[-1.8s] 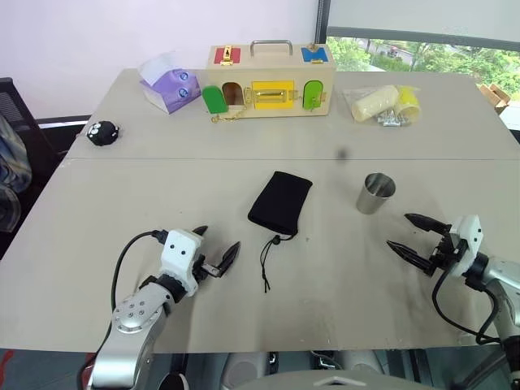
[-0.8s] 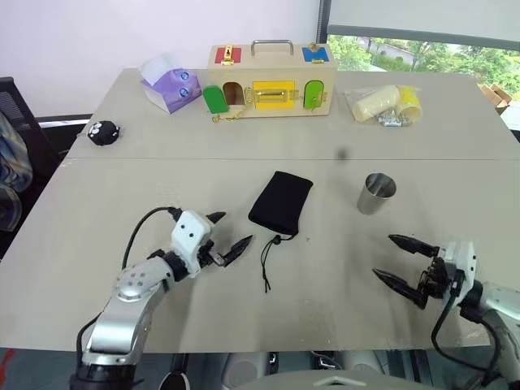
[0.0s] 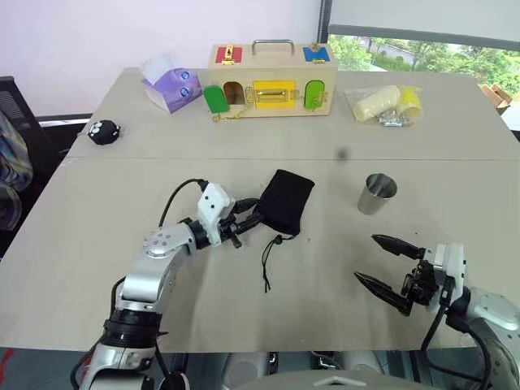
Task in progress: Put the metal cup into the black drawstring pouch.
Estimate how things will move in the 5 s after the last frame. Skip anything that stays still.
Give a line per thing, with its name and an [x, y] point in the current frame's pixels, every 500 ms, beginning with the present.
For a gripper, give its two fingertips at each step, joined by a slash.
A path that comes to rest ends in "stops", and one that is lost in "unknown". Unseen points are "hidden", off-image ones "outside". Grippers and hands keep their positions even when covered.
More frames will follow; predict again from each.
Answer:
black drawstring pouch: [284, 202] [284, 202] [284, 202] [292, 187] [290, 175] [278, 173] [279, 175] [273, 170] [269, 166] stops
metal cup: [376, 193] [384, 197] [392, 201] [342, 196] [299, 201] [299, 189] hidden [290, 178] [286, 179] [287, 181] [287, 176]
left gripper: [261, 200]/[264, 215] [259, 200]/[261, 211] [257, 201]/[258, 206] [269, 181]/[270, 186] [277, 174]/[279, 179] [281, 179]/[283, 183] [288, 180]/[290, 184] [283, 168]/[285, 172] [277, 161]/[279, 165] stops
right gripper: [371, 236]/[353, 272] [378, 218]/[366, 245] [384, 199]/[379, 218] [328, 193]/[321, 203] [290, 195]/[285, 210] [289, 179]/[283, 191] [293, 170]/[283, 187] [294, 163]/[277, 195] [292, 161]/[272, 196] [294, 173]/[269, 201] [292, 179]/[276, 193]

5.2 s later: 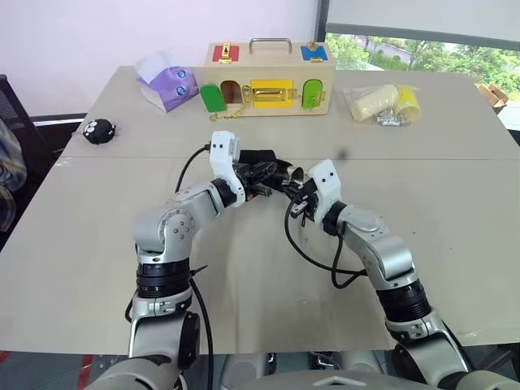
black drawstring pouch: [267, 167] [269, 171] [270, 170] [271, 169] [271, 169] [273, 170] [274, 170] [279, 162] [288, 148] [290, 158] [289, 154]
left gripper: [275, 163]/[278, 167] [283, 167]/[285, 171] [281, 167]/[284, 170] [278, 165]/[281, 169] [276, 164]/[279, 168] [278, 166]/[280, 170] [279, 168]/[282, 172] [279, 154]/[285, 156] [279, 130]/[289, 128] [306, 115]/[319, 124] [313, 117]/[319, 119]
right gripper: [289, 179]/[282, 186] [279, 169]/[274, 175] [286, 181]/[281, 186] [298, 196]/[293, 200] [307, 208]/[303, 212] [313, 210]/[309, 214] [319, 212]/[316, 217] [335, 153]/[330, 157] [359, 54]/[353, 58] [332, 60]/[327, 66] [322, 58]/[316, 63]

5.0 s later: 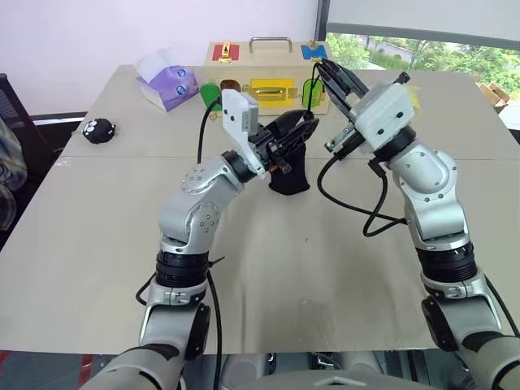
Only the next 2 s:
black drawstring pouch: [289, 154] [293, 155] [301, 161] [328, 167] [326, 192]
left gripper: [313, 117]/[319, 119] [311, 118]/[317, 119] [307, 129]/[313, 132] [276, 128]/[291, 137] [245, 192]/[259, 203]
right gripper: [322, 58]/[316, 63] [340, 46]/[334, 50] [401, 8]/[394, 8] [396, 0]/[389, 0] [400, 92]/[373, 110]

